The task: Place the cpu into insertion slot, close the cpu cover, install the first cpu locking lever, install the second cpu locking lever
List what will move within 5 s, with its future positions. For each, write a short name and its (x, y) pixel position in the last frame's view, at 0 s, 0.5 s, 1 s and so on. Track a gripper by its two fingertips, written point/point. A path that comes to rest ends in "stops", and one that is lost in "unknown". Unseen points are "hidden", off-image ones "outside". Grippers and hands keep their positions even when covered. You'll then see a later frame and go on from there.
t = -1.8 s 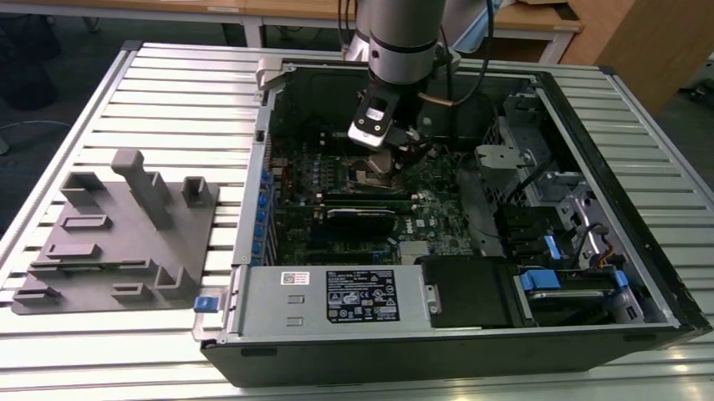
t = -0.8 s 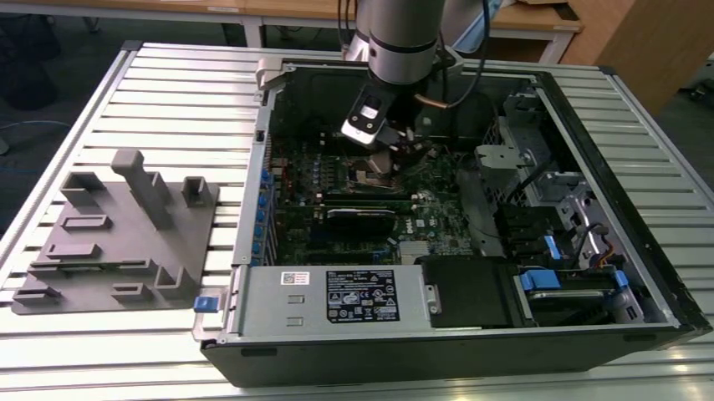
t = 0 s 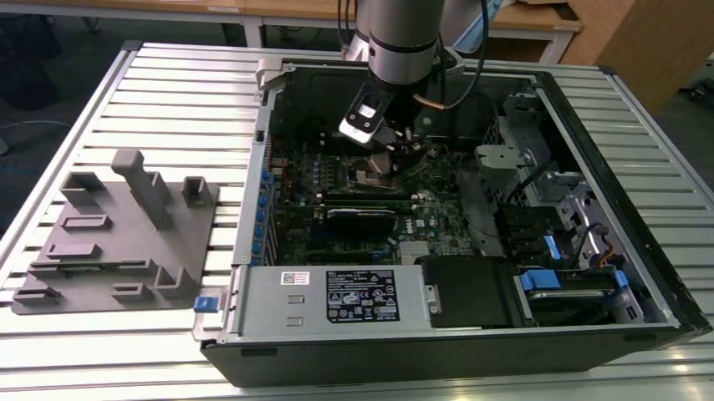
gripper: (395, 175)/(382, 155) (395, 175)/(382, 155) (395, 175)/(382, 155) (394, 176)/(383, 156) (393, 177)/(385, 156) (392, 179)/(386, 157) (388, 179)/(383, 158) (387, 180)/(384, 158) (383, 180)/(380, 158) stops

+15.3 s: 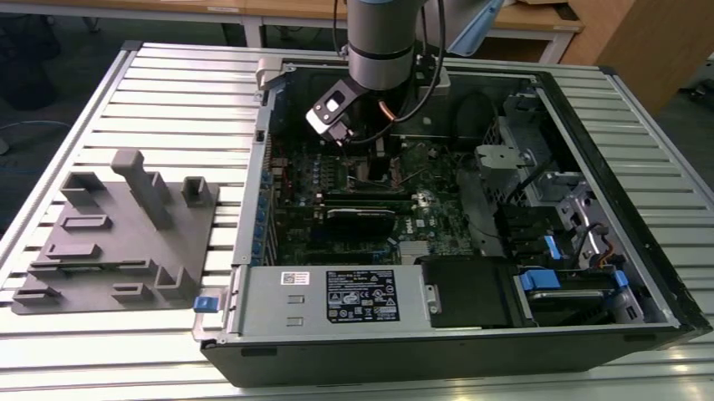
gripper: (376, 181)/(374, 155) (376, 178)/(374, 160) (375, 173)/(374, 165) (375, 169)/(375, 169) stops

